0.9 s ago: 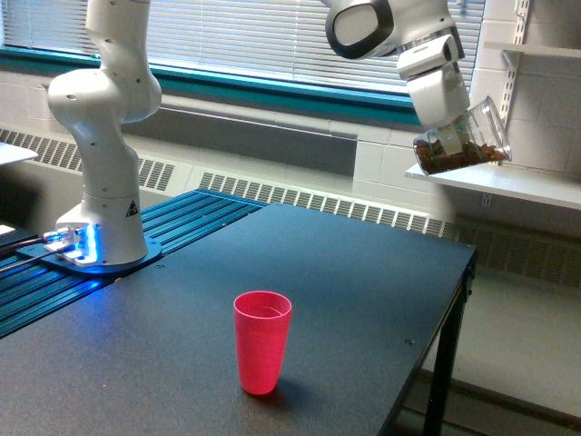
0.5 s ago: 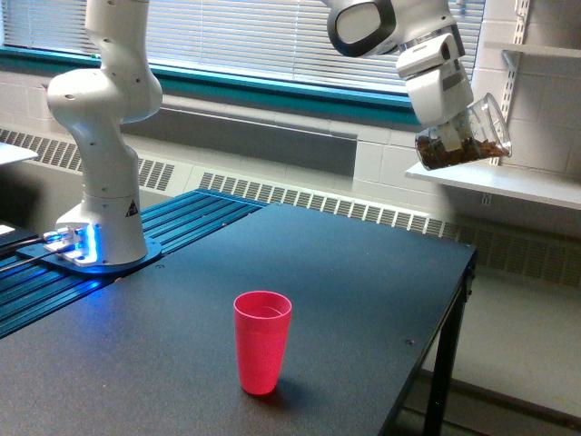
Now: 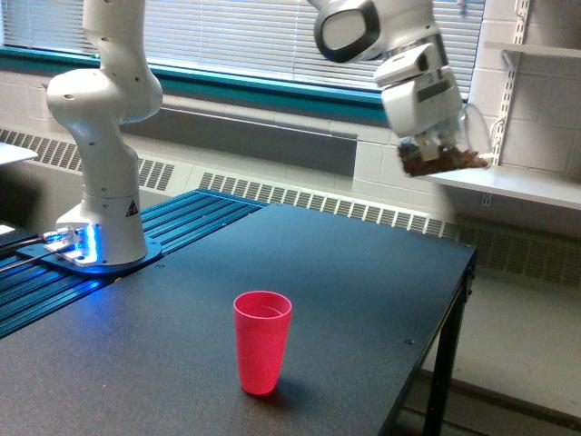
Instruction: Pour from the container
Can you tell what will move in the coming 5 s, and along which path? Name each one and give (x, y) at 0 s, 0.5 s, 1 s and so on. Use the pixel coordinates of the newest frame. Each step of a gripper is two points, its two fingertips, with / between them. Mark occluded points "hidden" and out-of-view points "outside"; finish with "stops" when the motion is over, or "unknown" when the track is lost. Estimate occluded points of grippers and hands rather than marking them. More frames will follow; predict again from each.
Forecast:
clear plastic cup: (443, 144) (403, 163) (363, 182) (329, 199) (307, 207) (292, 209) (278, 213) (264, 219) (252, 229) (244, 242) (243, 247)
brown almonds: (438, 161) (398, 179) (360, 194) (328, 208) (306, 216) (290, 218) (276, 223) (263, 228) (250, 237) (240, 250) (240, 256)
gripper: (441, 150)/(443, 149) (398, 170)/(401, 168) (353, 189)/(356, 187) (320, 202)/(324, 201) (299, 208)/(303, 207) (283, 209)/(287, 208) (271, 215)/(276, 214) (257, 219)/(262, 218) (245, 228)/(249, 227) (232, 239)/(237, 238) (232, 243)/(237, 241)

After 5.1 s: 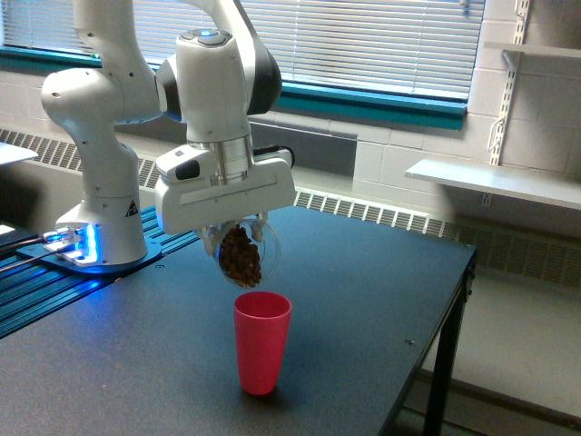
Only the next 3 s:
brown almonds: (240, 257) (241, 266) (248, 271) (250, 280) (253, 290) (255, 310) (258, 343)

